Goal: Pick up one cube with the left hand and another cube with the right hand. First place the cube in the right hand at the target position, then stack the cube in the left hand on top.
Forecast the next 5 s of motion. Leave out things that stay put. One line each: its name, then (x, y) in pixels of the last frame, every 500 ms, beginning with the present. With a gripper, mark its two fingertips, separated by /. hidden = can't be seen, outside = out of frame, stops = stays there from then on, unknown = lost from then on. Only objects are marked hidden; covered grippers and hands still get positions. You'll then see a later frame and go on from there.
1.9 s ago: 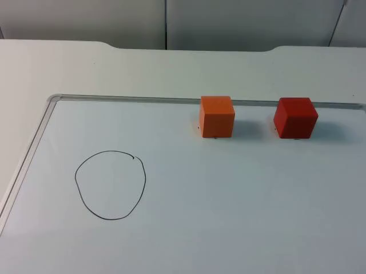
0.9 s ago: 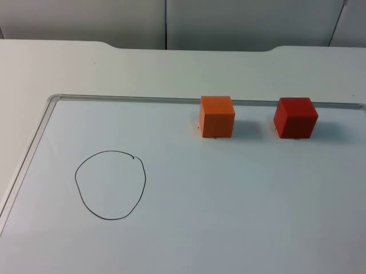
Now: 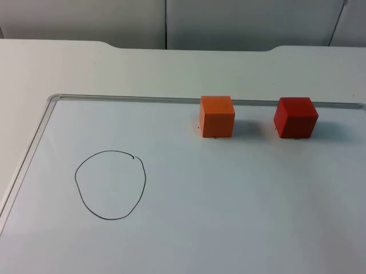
right gripper: outside outside (275, 107)/(337, 113) (271, 116)/(325, 123) (274, 120)/(317, 126) outside outside outside outside outside outside

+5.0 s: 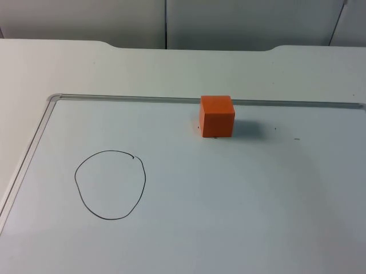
orange cube: (217, 116) (217, 116) (217, 116) (217, 116) (217, 116) (217, 116) (218, 116) (219, 116) (217, 111) (196, 83) (165, 42)
left gripper: outside outside (174, 86)/(240, 84) (179, 122)/(244, 117) (186, 122)/(250, 114) (188, 123)/(250, 115) (193, 122)/(246, 115) (199, 120)/(242, 114) (199, 113)/(235, 110) (177, 78)/(215, 86) (142, 33)/(186, 49)

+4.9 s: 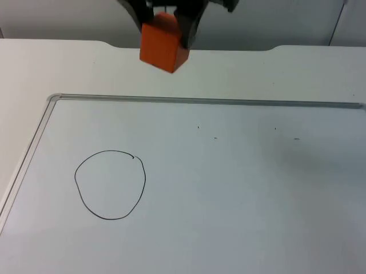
red cube: hidden hidden hidden hidden hidden (116, 26) (106, 89) (110, 136) (116, 163) (114, 167) (111, 165)
right gripper: outside outside outside outside outside (98, 42)/(133, 11) (93, 107)/(121, 77) (100, 155)/(125, 125) (106, 182)/(129, 153) (104, 186)/(128, 156) (101, 184)/(125, 155)

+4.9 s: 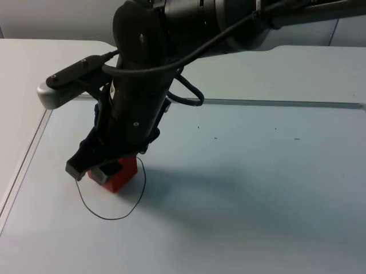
orange cube: hidden hidden hidden hidden hidden hidden hidden (1, 2) (59, 53) (99, 116) (105, 123)
left gripper: outside outside outside outside outside outside outside outside (41, 33)/(81, 62) (84, 101)/(116, 127) (89, 107)/(121, 132)
right gripper: (101, 184)/(125, 154) (100, 186)/(125, 157) (100, 189)/(124, 159) (99, 190)/(124, 159) (91, 185)/(126, 148) (85, 180)/(127, 139) outside outside outside outside outside

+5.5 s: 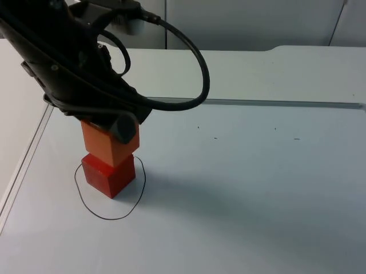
orange cube: (110, 135) (107, 140) (105, 143) (105, 145) (105, 145) stops
left gripper: (94, 119)/(126, 143) (91, 124)/(123, 147) (89, 127)/(121, 151) (90, 129)/(121, 152) (90, 129)/(122, 152) (90, 130)/(122, 153) outside outside outside outside outside

